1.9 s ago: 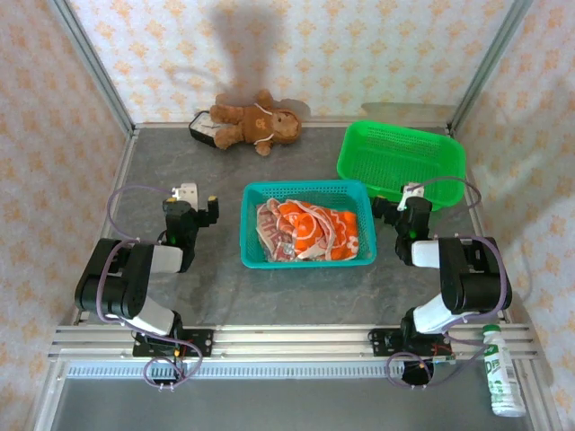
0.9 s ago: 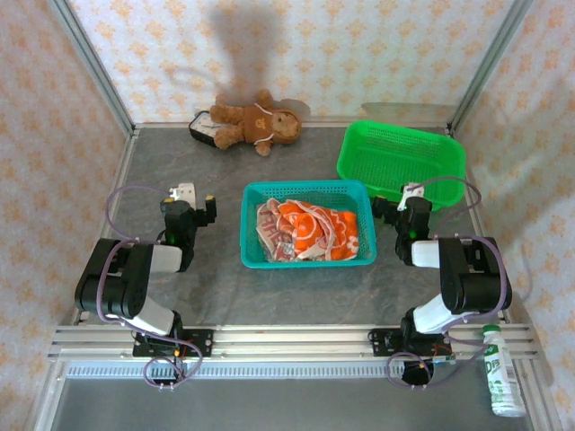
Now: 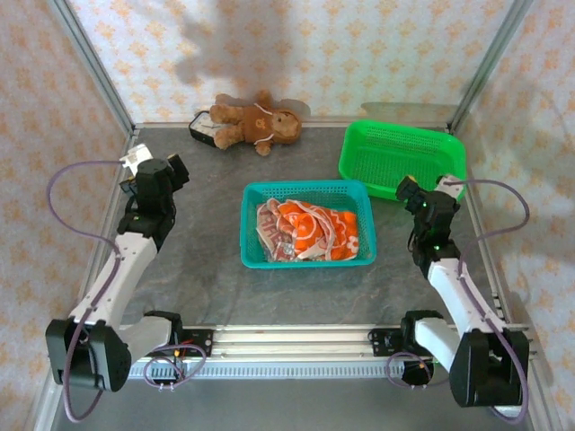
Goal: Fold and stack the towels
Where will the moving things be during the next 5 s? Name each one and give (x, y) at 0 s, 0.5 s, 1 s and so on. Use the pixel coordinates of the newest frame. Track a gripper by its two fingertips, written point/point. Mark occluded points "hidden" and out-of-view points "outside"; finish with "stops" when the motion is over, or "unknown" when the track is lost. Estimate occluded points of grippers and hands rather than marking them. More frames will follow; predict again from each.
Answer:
teal plastic basket: (308, 224) (308, 224) (308, 224) (289, 218) (251, 206) (176, 197) (167, 193) (165, 192) (158, 186) stops
bright orange lion towel: (319, 231) (319, 231) (319, 231) (301, 225) (251, 213) (186, 203) (180, 199) (177, 200) (168, 194) (174, 190) (197, 173)
pale orange patterned towels: (292, 233) (292, 233) (292, 233) (273, 225) (231, 212) (163, 203) (155, 199) (158, 198) (152, 191) stops
robot's left gripper: (136, 176)/(170, 160) (195, 199)/(227, 188) (294, 228)/(326, 232) (278, 244)/(296, 244) (210, 228)/(228, 224) (143, 221)/(162, 213) (140, 208)/(162, 195) (166, 214)/(183, 205) (154, 191)/(168, 183) (158, 190)/(158, 190) (153, 137)/(153, 137)
robot's right gripper: (413, 180)/(443, 195) (416, 177)/(442, 198) (411, 182)/(437, 202) (408, 183)/(434, 202) (404, 183)/(430, 202) (400, 182)/(427, 200) (396, 183)/(422, 200) (390, 180)/(417, 196) (386, 181)/(412, 196) stops

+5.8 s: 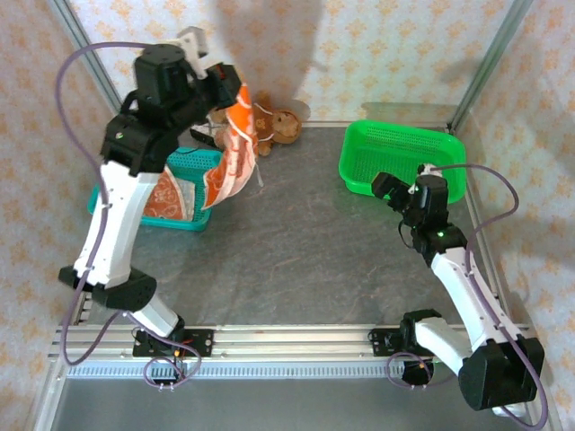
bright orange lion towel: (234, 148) (259, 134) (279, 148) (272, 219) (271, 224) (276, 221) (287, 215) (288, 215) (291, 210) (284, 204) (284, 206)
robot's left gripper: (234, 73)/(234, 73) (270, 49)/(270, 49) (265, 113)/(265, 113) (243, 215)/(267, 205) (217, 231)/(237, 223) (211, 243)/(232, 237) (224, 254)/(238, 251) (236, 254)/(244, 253) (249, 222)/(249, 222) (245, 205)/(245, 205) (245, 211)/(245, 211)
robot's right gripper: (381, 178)/(408, 193) (380, 179)/(407, 194) (379, 179)/(406, 194) (363, 185)/(391, 197) (298, 225)/(303, 225) (293, 238)/(293, 238) (320, 218)/(321, 218) (315, 208)/(320, 208) (316, 217)/(326, 218) (302, 233)/(316, 235) (303, 236)/(303, 236)

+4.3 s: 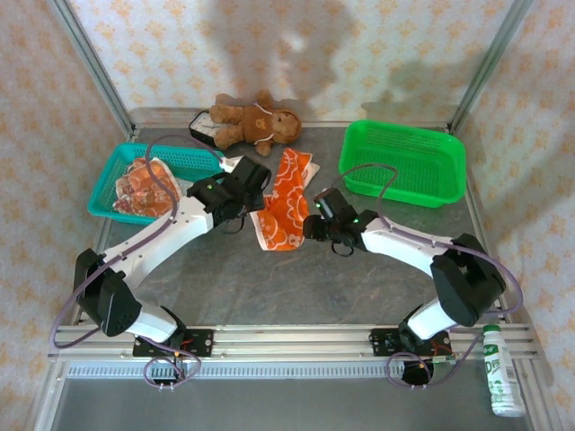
bright orange lion towel: (285, 203) (282, 207) (287, 204) (289, 206) (291, 208) (293, 210) (310, 210) (319, 211) (315, 215) (311, 218) (310, 218)
robot's left gripper: (247, 196)/(247, 196) (244, 210)/(244, 210) (249, 209)/(249, 209) (250, 219)/(250, 219) (243, 224)/(243, 224) (244, 221)/(244, 221) (261, 217)/(261, 217) (275, 225)/(275, 225) (267, 240)/(267, 240) stops
robot's right gripper: (309, 228)/(323, 229) (297, 235)/(304, 236) (310, 223)/(310, 223) (301, 193)/(315, 192) (310, 218)/(323, 218) (308, 230)/(314, 231) (323, 214)/(323, 214) (344, 216)/(344, 216) (323, 226)/(329, 226) (335, 232)/(344, 233) (335, 249)/(342, 250)

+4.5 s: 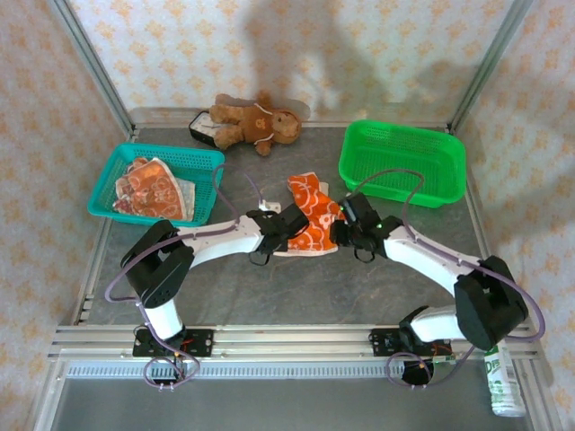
bright orange lion towel: (311, 218) (310, 218) (309, 218) (308, 218) (307, 210) (294, 180) (287, 147) (282, 115) (281, 152) (280, 188) (280, 196)
robot's left gripper: (267, 238)/(267, 238) (266, 237)/(266, 237) (267, 237)/(267, 237) (268, 238)/(268, 238) (265, 213)/(265, 213) (241, 151)/(241, 151) (236, 79)/(237, 79) (225, 75)/(225, 75) (217, 137)/(217, 137) (239, 138)/(239, 138) (220, 128)/(220, 128)
robot's right gripper: (335, 233)/(345, 233) (335, 249)/(342, 250) (332, 247)/(340, 248) (335, 247)/(336, 247) (342, 224)/(342, 224) (342, 156)/(342, 156) (326, 84)/(326, 84) (321, 69)/(321, 69) (338, 122)/(338, 122) (323, 132)/(323, 132) (341, 124)/(341, 124)

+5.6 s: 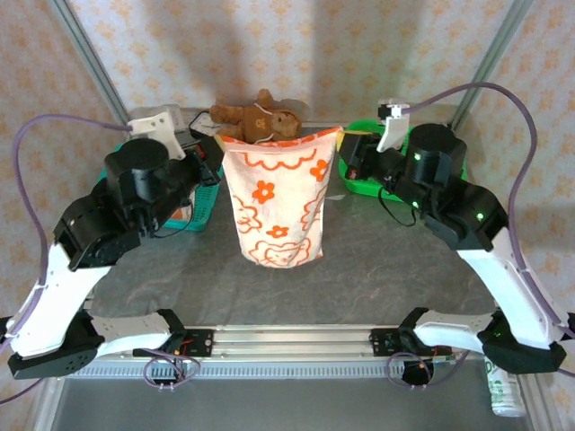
bright orange lion towel: (279, 196) (276, 195) (281, 184) (280, 199) (280, 204) (277, 212) (274, 219) stops
robot's left gripper: (216, 139)/(216, 139) (230, 122)/(230, 121) (244, 130)/(244, 130) (238, 179)/(238, 179) (236, 209)/(236, 209) (238, 225)/(238, 225) (234, 216)/(234, 216) (233, 221)/(233, 221) (232, 239)/(232, 239) (236, 255)/(236, 255) (227, 257)/(242, 251)
robot's right gripper: (342, 135)/(342, 135) (324, 123)/(324, 123) (319, 127)/(319, 127) (316, 180)/(316, 180) (316, 206)/(316, 206) (316, 218)/(316, 218) (317, 215)/(317, 215) (318, 215)/(318, 215) (316, 231)/(316, 231) (316, 245)/(316, 245) (317, 246)/(326, 247)

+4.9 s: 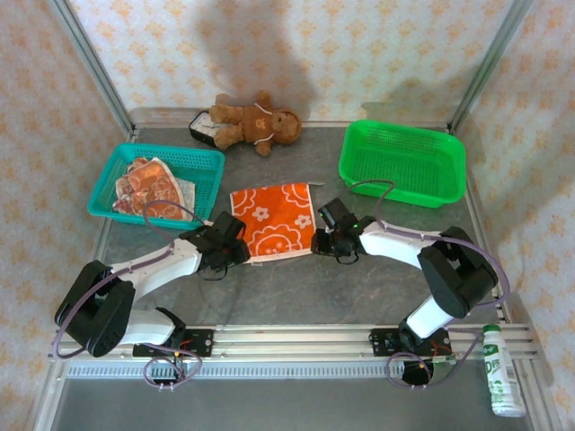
bright orange lion towel: (274, 223) (274, 223) (277, 224) (284, 230) (285, 230) (289, 241) (293, 251) (294, 255) (295, 259) stops
robot's left gripper: (228, 259)/(243, 253) (233, 245)/(244, 241) (243, 248)/(247, 247) (248, 249)/(253, 247) (260, 214)/(262, 213) (263, 228)/(264, 228) (271, 252)/(272, 252) (256, 227)/(258, 227) (250, 233)/(250, 233) (253, 227)/(254, 227) (241, 221)/(250, 220)
robot's right gripper: (316, 247)/(323, 247) (314, 238)/(323, 239) (320, 243)/(320, 243) (327, 250)/(331, 250) (306, 218)/(306, 218) (307, 225)/(307, 225) (325, 254)/(325, 254) (328, 219)/(328, 219) (328, 225)/(328, 225) (329, 222)/(329, 222) (332, 214)/(336, 215)

